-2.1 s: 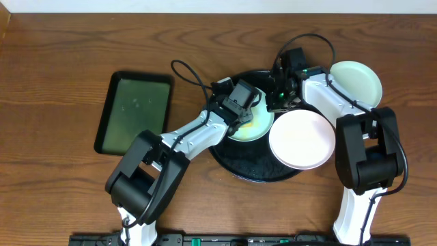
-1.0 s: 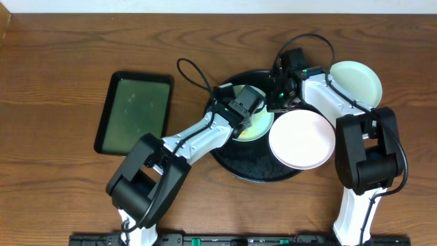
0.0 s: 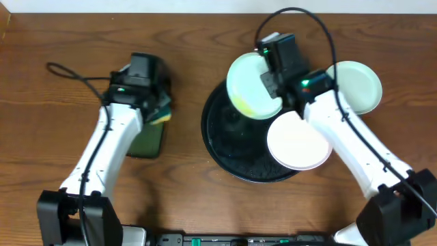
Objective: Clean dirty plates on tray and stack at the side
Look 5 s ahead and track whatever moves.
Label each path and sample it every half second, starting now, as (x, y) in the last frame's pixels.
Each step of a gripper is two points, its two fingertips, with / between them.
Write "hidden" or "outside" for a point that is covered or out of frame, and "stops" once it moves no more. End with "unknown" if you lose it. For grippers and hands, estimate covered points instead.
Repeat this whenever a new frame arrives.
green and yellow sponge: (158, 109) (137, 117) (149, 114) (169, 109) (199, 108) (230, 108) hidden hidden hidden (135, 112) (135, 112)
pale green plate: (257, 86) (259, 76) (254, 88) (247, 106) (245, 108) (245, 107) (244, 106) (249, 97) (259, 81) (265, 72) (296, 74)
robot's left gripper: (155, 100)/(156, 99) (126, 111)/(127, 110) (127, 111)/(128, 110) (164, 104)/(165, 103) (216, 92)/(217, 91) (228, 102)/(229, 102) (203, 78)/(204, 78) (162, 84)/(164, 83) (128, 104)/(130, 103) stops
robot's right gripper: (281, 69)/(281, 69) (272, 51)/(272, 51) (277, 65)/(277, 65) (273, 99)/(273, 99) (270, 101)/(270, 101) (271, 100)/(271, 100) (270, 100)/(270, 100) (281, 78)/(281, 78) (283, 47)/(283, 47) (278, 51)/(278, 51) (326, 68)/(326, 68)

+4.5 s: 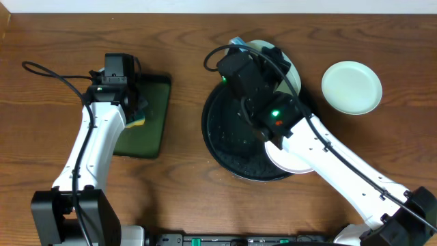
pale green plate: (265, 72) (296, 74) (327, 76) (348, 80) (351, 84) stops
pale pink plate: (298, 143) (298, 143) (298, 143) (298, 143) (298, 143) (298, 143) (297, 143) (296, 142) (277, 116) (261, 116) (258, 121)
robot's left gripper: (127, 105)/(128, 104) (127, 106)/(128, 105) (127, 106)/(128, 105) (127, 105)/(128, 104) (127, 105)/(128, 104) (129, 105)/(130, 104) (129, 104)/(131, 104) (129, 104)/(131, 104) (130, 104)/(132, 103) (133, 101)/(134, 100) (135, 99)/(136, 98)
robot's right gripper: (278, 51)/(278, 51) (326, 68)/(326, 68) (385, 81)/(386, 81) (377, 78)/(389, 87) (355, 88)/(376, 99) (325, 119)/(357, 134) (313, 151)/(327, 160) (310, 163)/(316, 167) (308, 136)/(308, 136) (285, 123)/(285, 123) (272, 121)/(298, 129)

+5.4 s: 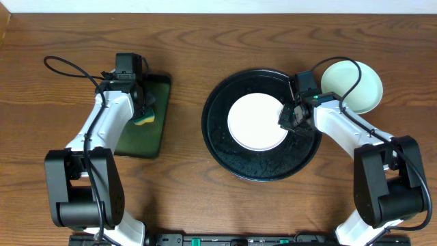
green and yellow sponge: (141, 111) (143, 116) (142, 113) (158, 100) (189, 100) (229, 107) (246, 115) hidden hidden hidden hidden
pale pink plate: (259, 122) (259, 116) (258, 116) (252, 118) (249, 119) (250, 117) stops
robot's left gripper: (138, 104)/(139, 103) (140, 110)/(142, 109) (140, 109)/(141, 108) (142, 88)/(144, 88) (189, 95)/(190, 94) (225, 107)/(226, 107) (260, 115)/(261, 115) (227, 103)/(228, 103) (247, 100)/(248, 100) (235, 105)/(236, 105) (242, 104)/(243, 104)
robot's right gripper: (286, 124)/(293, 127) (287, 125)/(287, 125) (287, 124)/(287, 124) (279, 118)/(279, 118) (274, 117)/(283, 118) (279, 116)/(279, 116) stops

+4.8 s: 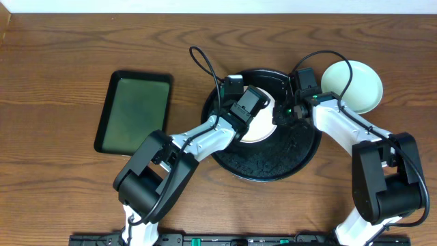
green and yellow sponge: hidden hidden hidden (207, 85) (139, 100) (136, 111) stops
pale pink plate: (249, 115) (249, 115) (249, 115) (249, 115) (249, 115) (249, 115) (249, 115) (249, 115) (249, 115) (266, 86) (268, 82)
robot's left gripper: (229, 101)/(231, 101) (264, 115)/(265, 115) (239, 110)/(241, 110) (208, 85)/(210, 85) (144, 86)/(145, 85) (118, 98)/(119, 97) (130, 111)/(139, 104) (111, 94)/(130, 78) stops
robot's right gripper: (278, 118)/(278, 118) (278, 119)/(278, 119) (279, 119)/(279, 119) (278, 118)/(278, 118) (287, 89)/(288, 89) (273, 109)/(282, 108) (267, 111)/(283, 110) (272, 112)/(286, 113) (277, 114)/(277, 114) (291, 72)/(291, 72) (275, 63)/(275, 63)

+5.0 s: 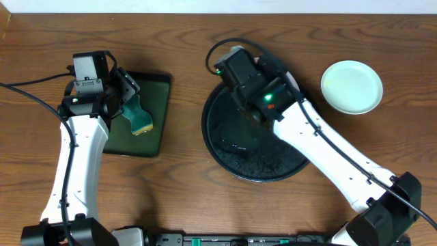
pale pink plate: (268, 82) (275, 82) (270, 89) (303, 74) (349, 63) (354, 81) (352, 87) stops
robot's right gripper: (275, 63)/(275, 63) (274, 57)/(274, 57) (268, 69)/(268, 69) (307, 59)/(307, 59) (391, 64)/(391, 64) (383, 82)/(394, 88) (376, 83)/(403, 101) (332, 102)/(361, 116) (327, 120)/(356, 135) (312, 118)/(343, 125) (297, 114)/(329, 111)

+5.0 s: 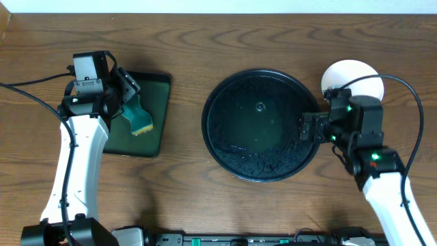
robot's left gripper: (111, 96)/(132, 79) (111, 96)/(132, 79) (111, 96)/(132, 79) (111, 96)/(132, 79) (111, 96)/(132, 79) (111, 96)/(132, 79) (112, 97)/(132, 80) (118, 125)/(145, 118) (126, 138)/(154, 138) stops
robot's right gripper: (297, 114)/(329, 111) (301, 136)/(335, 128) (313, 142)/(348, 138) (319, 142)/(357, 138) stops

